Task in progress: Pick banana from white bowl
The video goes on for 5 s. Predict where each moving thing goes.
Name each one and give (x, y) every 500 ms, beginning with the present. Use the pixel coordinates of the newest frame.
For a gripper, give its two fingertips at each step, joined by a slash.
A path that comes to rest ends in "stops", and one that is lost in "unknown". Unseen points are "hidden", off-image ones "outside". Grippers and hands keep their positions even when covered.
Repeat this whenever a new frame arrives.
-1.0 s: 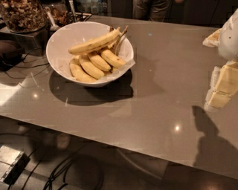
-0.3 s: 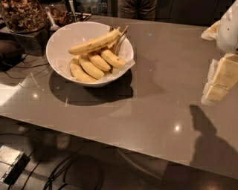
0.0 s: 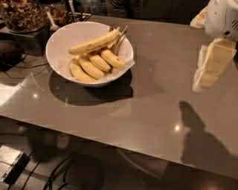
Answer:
robot gripper: (198, 90)/(192, 24) (186, 78)/(178, 13) (173, 70)/(165, 6) (157, 63)/(148, 3) (143, 58)/(131, 1) (133, 54)/(121, 1) (123, 50)/(113, 1) (117, 48)/(107, 7) (113, 45)/(106, 19) (110, 47)/(103, 22) (108, 50)/(100, 25)

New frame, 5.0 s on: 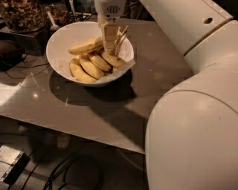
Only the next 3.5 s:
yellow banana: (95, 43) (95, 43) (96, 42) (97, 41) (98, 40) (102, 42) (107, 44) (110, 45)
robot gripper: (108, 50)/(100, 25) (107, 52)/(100, 31) (106, 52)/(100, 33) (105, 49)/(100, 34) (105, 47)/(100, 35) (110, 50)/(106, 36) (116, 53)/(112, 37) (119, 55)/(116, 37)

